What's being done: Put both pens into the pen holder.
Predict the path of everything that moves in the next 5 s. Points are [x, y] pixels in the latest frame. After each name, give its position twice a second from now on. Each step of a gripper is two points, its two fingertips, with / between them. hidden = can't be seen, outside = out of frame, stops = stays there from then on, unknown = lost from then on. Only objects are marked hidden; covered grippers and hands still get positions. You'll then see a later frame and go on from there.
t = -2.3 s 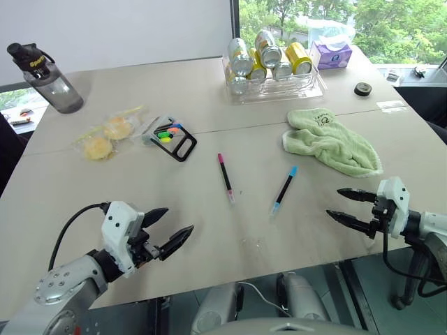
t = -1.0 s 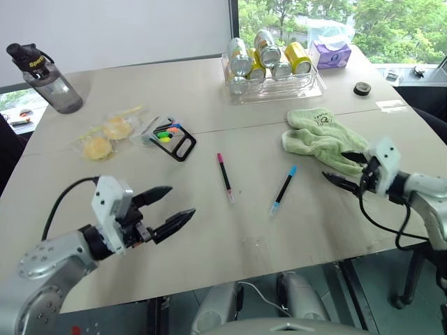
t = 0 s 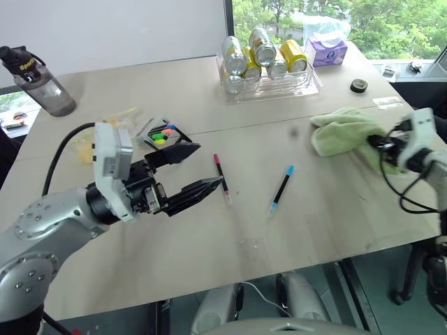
green towel: [355, 138] [381, 149] [386, 159] [391, 170] [389, 168] [388, 167] [388, 167] [388, 167] [388, 168] [390, 168] [392, 167]
black pen with blue ends: [281, 191] [280, 191] [279, 191] [278, 191] [264, 167] [245, 156] [236, 169] [234, 176] [223, 167] [193, 144] [178, 131]
left gripper: [200, 145]/[223, 178] [195, 157]/[215, 190] [184, 172]/[202, 205] [172, 187]/[189, 219] [183, 158]/[202, 179] [204, 152]/[220, 165] [221, 160]/[235, 176] [232, 170]/[242, 179] [229, 164]/[234, 168] [208, 137]/[212, 140] [192, 123]/[196, 128]
right gripper: [367, 137]/[368, 142] [357, 152]/[356, 157] [316, 163]/[314, 169] [275, 174]/[272, 182] [257, 153]/[256, 156] [236, 139]/[236, 143] [224, 151]/[225, 156] [222, 158]/[223, 163] [241, 154]/[240, 162] [290, 146]/[285, 162] [310, 135]/[302, 154]

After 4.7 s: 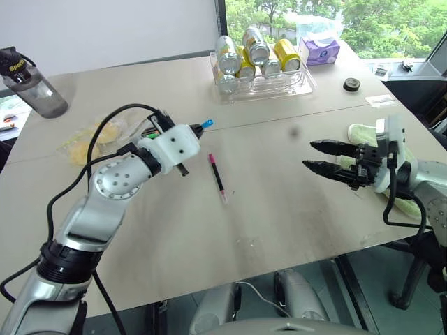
black pen with blue ends: [182, 135] [176, 128] [168, 125] [151, 130] hidden [142, 135] stops
black pen with pink ends: [218, 179] [219, 178] [220, 177] [220, 177] [220, 177] [212, 179] [217, 179] [224, 163] [234, 143] [219, 152] [213, 149]
left gripper: [199, 126]/[203, 129] [187, 122]/[191, 126] [174, 120]/[180, 126] [154, 119]/[167, 128] [158, 108]/[184, 133] [156, 174]/[177, 199] [121, 205]/[147, 228] [142, 184]/[166, 198] [165, 156]/[189, 158] [212, 121]/[221, 119] [213, 127]/[217, 127]
right gripper: [310, 143]/[302, 162] [309, 130]/[302, 149] [308, 121]/[302, 142] [308, 121]/[301, 142] [302, 126]/[294, 145] [244, 144]/[233, 161] [211, 168]/[199, 184] [220, 157]/[214, 165] [231, 139]/[228, 142] [219, 150]/[217, 155] [238, 143]/[229, 156]

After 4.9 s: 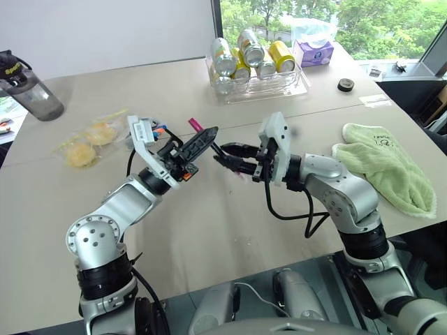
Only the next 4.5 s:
green towel: [386, 167] [390, 167] [394, 168] stops
black pen with blue ends: [144, 135] [147, 134] [151, 133] [153, 131] [154, 131] [154, 131] [154, 131] hidden hidden hidden
black pen with pink ends: [219, 150] [189, 144] [177, 133] [170, 132] [169, 129] [176, 126] [178, 126] [171, 127] hidden hidden
left gripper: [214, 128]/[218, 127] [210, 122]/[215, 125] [197, 118]/[202, 124] [189, 118]/[193, 125] [188, 113]/[193, 119] [196, 109]/[200, 116] [197, 109]/[201, 116] [186, 105]/[199, 124] [177, 99]/[198, 126] [185, 102]/[210, 130]
right gripper: [221, 146]/[213, 156] [306, 132]/[293, 154] [312, 116]/[301, 140] [310, 116]/[301, 142] [312, 114]/[301, 140] [315, 113]/[303, 138] [316, 113]/[304, 137] [316, 112]/[303, 138] [312, 115]/[301, 141] [309, 121]/[297, 146]

